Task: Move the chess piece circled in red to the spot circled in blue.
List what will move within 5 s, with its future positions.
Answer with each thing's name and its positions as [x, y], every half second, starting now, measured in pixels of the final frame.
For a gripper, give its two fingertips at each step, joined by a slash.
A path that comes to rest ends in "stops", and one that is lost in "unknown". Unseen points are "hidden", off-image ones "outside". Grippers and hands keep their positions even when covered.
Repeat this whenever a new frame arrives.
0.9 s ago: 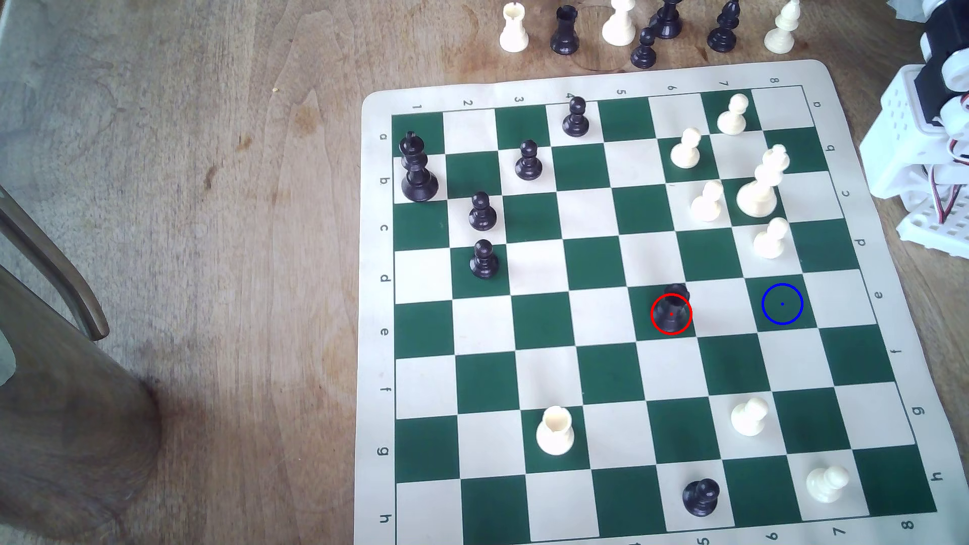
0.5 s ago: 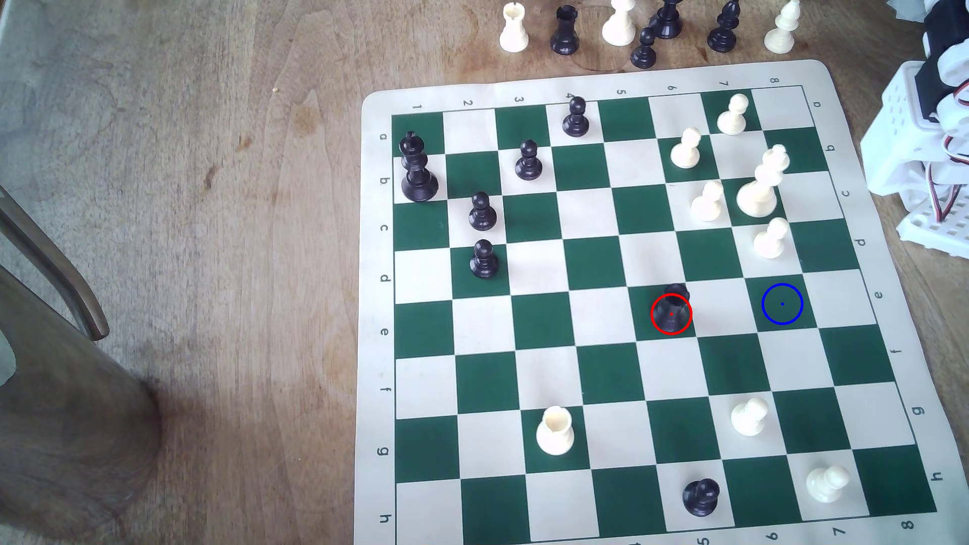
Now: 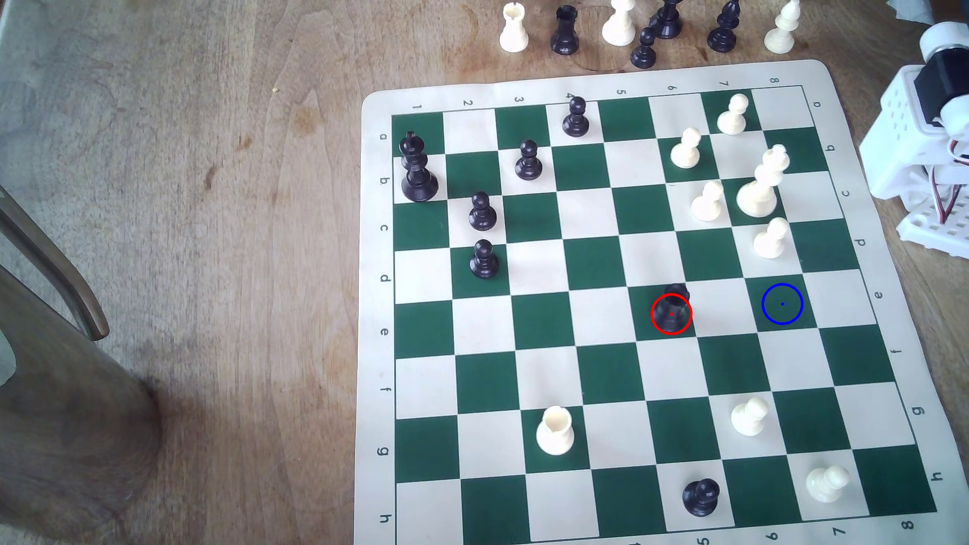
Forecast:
black chess piece: [672, 307] [672, 307] [672, 307] [672, 307] [672, 307] [672, 307] [672, 307] [672, 307] [672, 307] [672, 309] [660, 271]
gripper: outside outside outside [665, 123]/[667, 134] [684, 260]/[686, 295] [684, 280]/[689, 310] [666, 284]/[671, 315] [663, 289]/[667, 315] [660, 293]/[663, 316] [664, 298]/[666, 311] [654, 263]/[656, 273]

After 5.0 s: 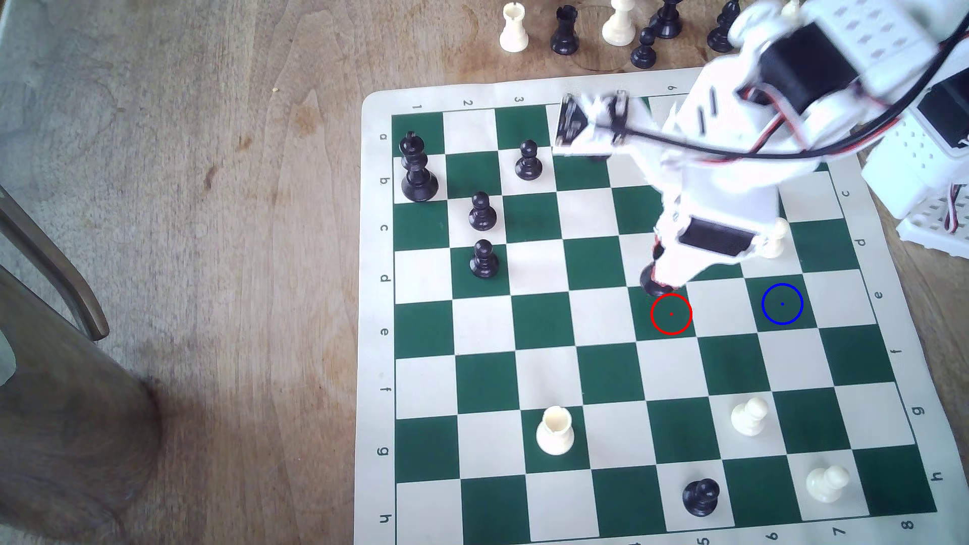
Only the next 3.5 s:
black chess piece: [660, 271] [710, 238] [735, 256] [761, 275] [786, 294] stops
gripper: [654, 263]/[656, 273] [706, 228]/[708, 237] [756, 236]/[759, 246] [774, 279]/[777, 289] [780, 288]/[784, 297] [782, 292]/[786, 301] [782, 293]/[786, 302] [775, 287]/[794, 331]

